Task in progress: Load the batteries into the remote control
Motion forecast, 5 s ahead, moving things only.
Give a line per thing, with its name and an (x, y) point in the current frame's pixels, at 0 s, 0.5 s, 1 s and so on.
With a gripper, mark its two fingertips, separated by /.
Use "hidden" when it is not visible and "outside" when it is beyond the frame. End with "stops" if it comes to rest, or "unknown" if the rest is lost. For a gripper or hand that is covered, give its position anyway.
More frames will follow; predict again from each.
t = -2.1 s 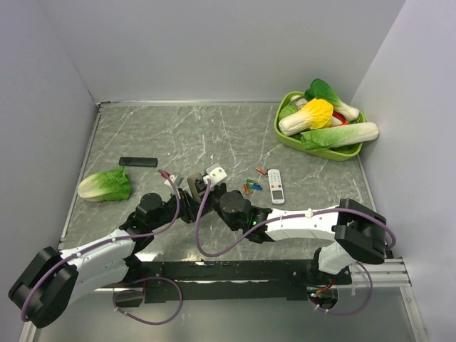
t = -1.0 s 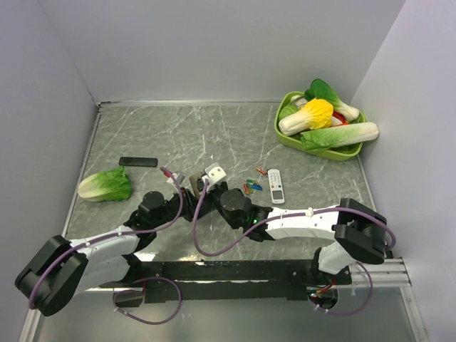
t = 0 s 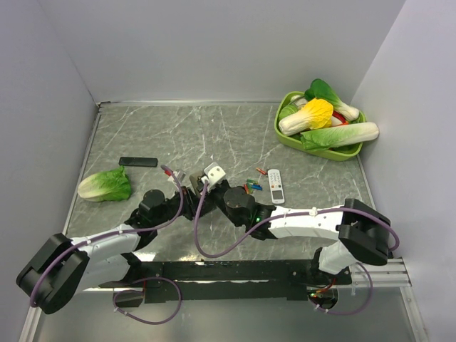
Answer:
robot's right gripper: (197, 182)/(205, 174) (191, 186)/(201, 177) (196, 183)/(209, 171) (213, 182)/(222, 173) (208, 184)/(216, 177) (208, 180)/(215, 175) (206, 180)/(211, 177) (205, 179)/(210, 176) (205, 180)/(208, 177) (207, 179)/(207, 179) (205, 181)/(205, 181)

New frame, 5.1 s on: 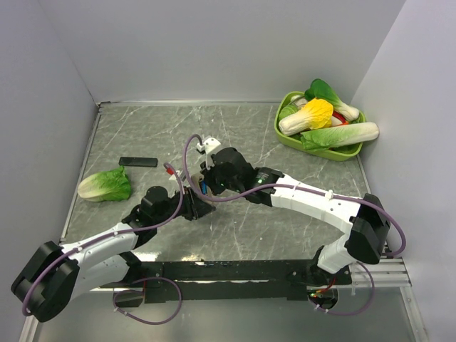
robot's right gripper: (204, 181)/(204, 181) (200, 183)/(203, 180) (201, 181)/(202, 181) (202, 180)/(202, 179) (200, 179)/(200, 179) (196, 179)/(197, 179) (196, 182)/(199, 180) (197, 181)/(200, 178) (197, 181)/(201, 178) (198, 179)/(204, 174) (197, 179)/(208, 171)

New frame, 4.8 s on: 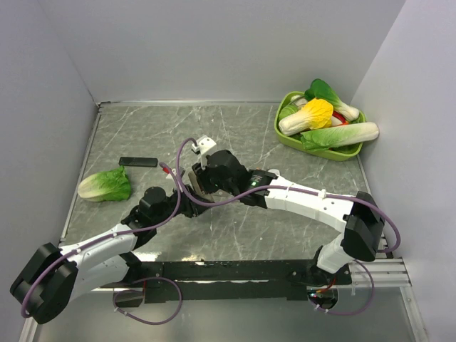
robot's right gripper: (198, 179)/(205, 174) (200, 177)/(214, 166) (202, 180)/(212, 172) (202, 177)/(210, 171) (202, 178)/(207, 174) (201, 179)/(205, 176) (202, 180)/(209, 175) (206, 179)/(214, 174) (206, 173)/(210, 171) stops

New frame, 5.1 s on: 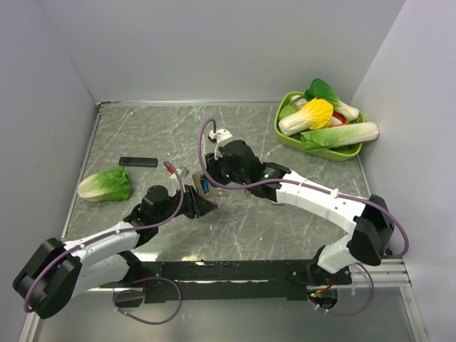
robot's right gripper: (204, 176)/(209, 173) (203, 176)/(208, 173) (204, 177)/(207, 175) (205, 178)/(205, 178) (202, 180)/(203, 180) (203, 178)/(203, 178) (199, 181)/(200, 180) (196, 182)/(198, 181) (196, 182)/(199, 179) (195, 182)/(200, 178) (196, 183)/(205, 175)

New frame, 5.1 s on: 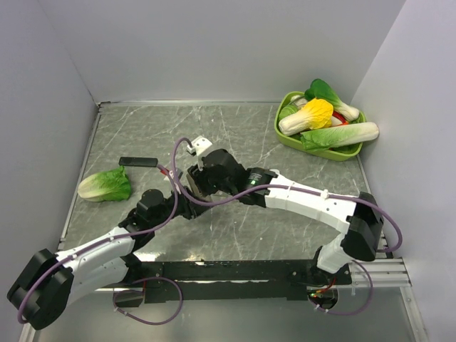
blue battery: hidden (205, 182) (208, 184) (209, 184) (210, 184) hidden hidden hidden hidden (199, 195) (197, 195)
robot's left gripper: (210, 203)/(213, 204) (213, 202)/(216, 203) (216, 204)/(219, 205) (217, 206)/(219, 207) (217, 205)/(220, 206) (216, 205)/(219, 207) (214, 206)/(217, 208) (214, 207)/(216, 208) (212, 211)/(215, 212) (209, 212)/(211, 214) (207, 214)/(209, 216)
robot's right gripper: (196, 183)/(205, 174) (206, 186)/(213, 171) (212, 193)/(214, 178) (208, 189)/(209, 178) (207, 185)/(208, 176) (206, 184)/(207, 176) (203, 187)/(203, 179) (203, 188)/(202, 181) (198, 190)/(198, 188) stops

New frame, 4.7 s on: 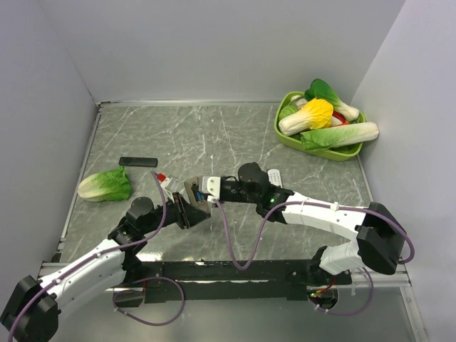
robot's right gripper: (193, 188)/(193, 188) (196, 189)/(196, 188) (203, 195)/(208, 176) (233, 175)/(253, 162) (259, 184)/(269, 181) (256, 186)/(263, 184) (256, 192)/(263, 189) (254, 193)/(260, 191) stops

